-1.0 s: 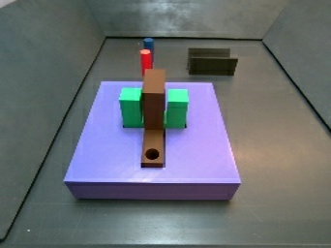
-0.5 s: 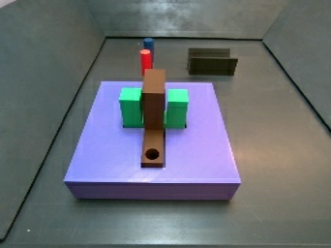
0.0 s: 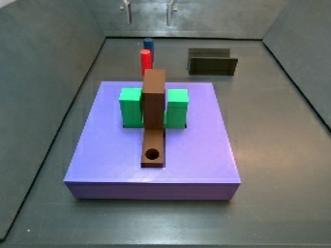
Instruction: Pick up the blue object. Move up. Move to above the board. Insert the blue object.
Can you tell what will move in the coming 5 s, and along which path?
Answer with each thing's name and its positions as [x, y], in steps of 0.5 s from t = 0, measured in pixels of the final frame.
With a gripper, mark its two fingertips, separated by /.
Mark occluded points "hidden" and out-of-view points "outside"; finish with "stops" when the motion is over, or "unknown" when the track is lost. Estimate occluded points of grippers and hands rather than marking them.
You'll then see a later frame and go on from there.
blue peg: [149, 59] [149, 59] [149, 59] [149, 59] [143, 59] [140, 59] [139, 56] [138, 35] [134, 4] hidden hidden
gripper: [166, 24]/[130, 23] [161, 40]/[127, 39] [160, 49]/[127, 47] [159, 55]/[126, 52] [150, 55]/[135, 54] [150, 56]/[135, 55] [148, 55]/[133, 54] [146, 35]/[130, 34] outside outside outside

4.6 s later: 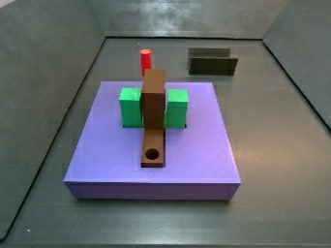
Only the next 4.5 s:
blue peg: hidden hidden [163, 1] [155, 15] [135, 41] [148, 54] [160, 60] [156, 67] [159, 74] [158, 88]
gripper: outside outside outside outside [143, 37]/[120, 34] [161, 45]/[138, 44] [170, 53]/[148, 52] [167, 57]/[146, 55] [169, 67]/[149, 65] [168, 81]/[148, 78]

